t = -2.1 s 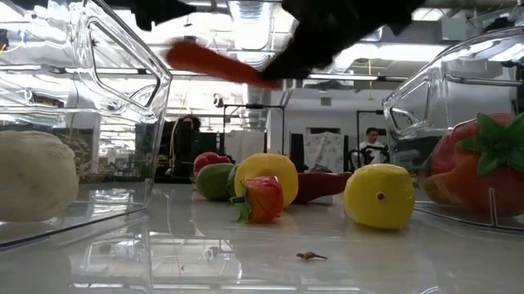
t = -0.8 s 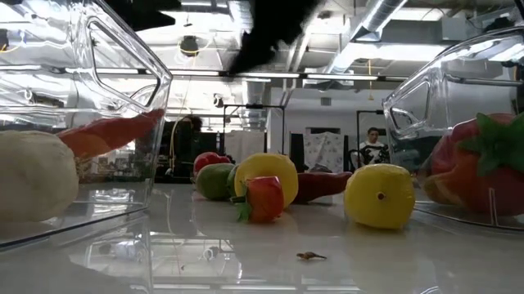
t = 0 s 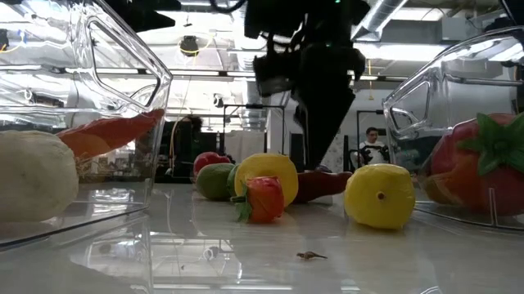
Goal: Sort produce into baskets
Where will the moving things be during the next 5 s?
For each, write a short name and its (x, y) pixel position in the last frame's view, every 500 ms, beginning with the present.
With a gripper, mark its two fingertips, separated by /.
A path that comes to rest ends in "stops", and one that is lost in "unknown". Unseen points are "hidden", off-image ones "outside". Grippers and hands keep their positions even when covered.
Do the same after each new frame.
orange carrot: (102, 137) (102, 137) (102, 137) (102, 137) (102, 137) (102, 137) (84, 151) stops
reddish-brown sweet potato: (301, 187) (300, 187) (295, 189) (225, 105) (156, 20) (46, 65) (47, 174) stops
purple sweet potato: hidden hidden hidden hidden (287, 182) (287, 182) (287, 182) (287, 182) (282, 183) (266, 159) (217, 89)
white garlic bulb: (26, 176) (26, 176) (26, 176) (26, 176) (26, 176) (26, 176) (15, 189) stops
robot's right gripper: (314, 164)/(311, 169) (317, 182)/(312, 185) (313, 191)/(311, 192) (279, 124)/(276, 127) (177, 30)/(175, 38) outside (232, 53)/(222, 69) (272, 160)/(278, 157) (285, 193)/(291, 189) (291, 196)/(293, 194) (246, 113)/(247, 115)

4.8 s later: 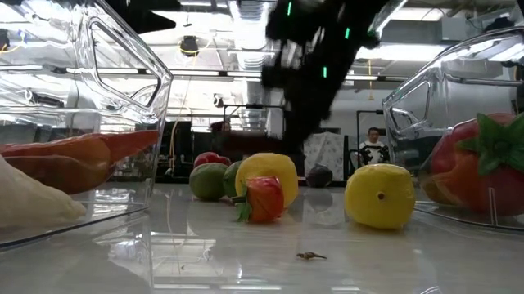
orange carrot: (84, 151) (84, 151) (84, 151) (88, 187) stops
purple sweet potato: (255, 145) (160, 7) (20, 78) (26, 169) stops
robot's left gripper: (175, 24)/(181, 8) (178, 11)/outside (179, 16)/outside (177, 20)/(180, 1) (176, 21)/(181, 4) (176, 25)/(180, 7) (176, 25)/(180, 8) (174, 30)/(180, 13) stops
robot's right gripper: (277, 161)/(279, 160) (179, 24)/(181, 37) (111, 24)/(115, 45) (239, 113)/(238, 112) (249, 162)/(250, 158) (245, 186)/(246, 179) (240, 160)/(240, 158) (145, 2)/(145, 9) outside (215, 127)/(213, 127) (192, 162)/(196, 160)

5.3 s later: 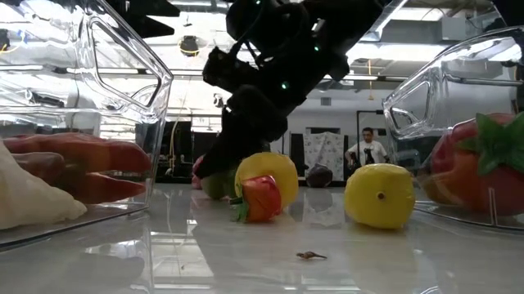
dark green lime: (244, 181) (260, 181) (277, 181) (283, 180) (283, 180) (287, 180) (289, 178) (347, 158) (406, 139) (425, 171) (427, 180)
robot's right gripper: (197, 173)/(201, 169) (218, 187)/(219, 181) (228, 183)/(228, 183) (280, 149)/(277, 149) (279, 167)/(276, 163) (280, 177)/(276, 173) (282, 171)/(280, 169) (340, 43)/(331, 54) (431, 66)/(411, 83) (349, 46)/(337, 68) (269, 111)/(257, 121)

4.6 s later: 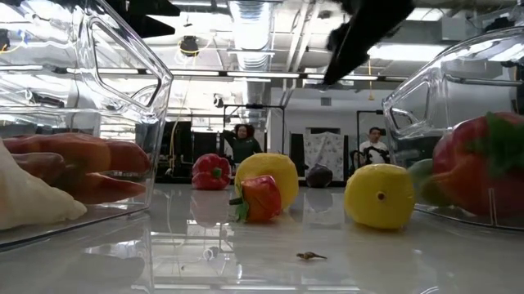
light green lime: hidden hidden hidden hidden (365, 71) (455, 134) (455, 134) (462, 135) (457, 138) (449, 142) (449, 142)
yellow lemon: (266, 182) (266, 182) (266, 182) (266, 182) (266, 182) (266, 182) (266, 182) (266, 182) (268, 181) (270, 180) (294, 124)
red tomato with green leaves: (488, 165) (488, 165) (488, 165) (488, 165) (488, 165) (488, 165) (488, 165) (499, 166) stops
robot's right gripper: (336, 64)/(324, 83) (265, 131)/(251, 137) (259, 188)/(249, 185) (277, 183)/(268, 181) (377, 50)/(358, 69) (467, 73)/(434, 95) (297, 51)/(276, 60) (289, 153)/(246, 139) (278, 153)/(238, 148) (278, 200)/(240, 189) (280, 128)/(250, 126)

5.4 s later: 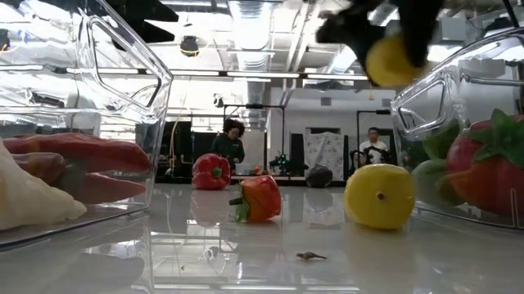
dark green lime: (436, 182) (436, 182) (437, 182) (438, 182) (440, 182) (446, 183) stops
yellow lemon: (396, 60) (472, 106) (465, 117) (458, 128) (461, 129) (467, 130) stops
yellow squash: (379, 196) (379, 196) (379, 196) (379, 196) (374, 195) (360, 194) (337, 191) (311, 176) (314, 96) (300, 25) (181, 49)
red tomato with green leaves: (499, 167) (499, 167) (502, 166) (506, 166) (508, 166) (513, 165) stops
robot's right gripper: (418, 71)/(380, 88) (497, 70)/(440, 86) (381, 46)/(334, 70) (405, 118)/(317, 150) (384, 155)/(300, 172) (385, 189)/(315, 189) (346, 187)/(307, 185) (323, 180)/(305, 179) (306, 85)/(293, 87) outside outside

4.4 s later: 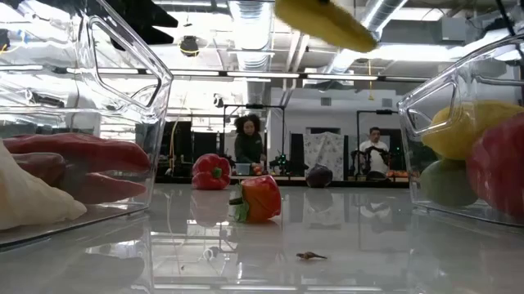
red-orange carrot: (76, 153) (76, 154) (75, 154) (80, 163) (85, 172) (88, 179) stops
yellow squash: (323, 20) (205, 45) (86, 69) (73, 91) (61, 112) (51, 129) stops
red strawberry: (258, 198) (258, 198) (258, 198) (257, 198) (256, 198) (255, 198) (248, 198) (242, 131) (358, 50) (427, 2) hidden
robot's right gripper: (317, 8)/(306, 17) outside outside (253, 89)/(217, 111) (264, 174)/(220, 173) (262, 192)/(224, 187) (256, 212)/(233, 207) (247, 144)/(234, 143) (351, 65)/(334, 73) (493, 30)/(464, 51) (379, 64)/(367, 75)

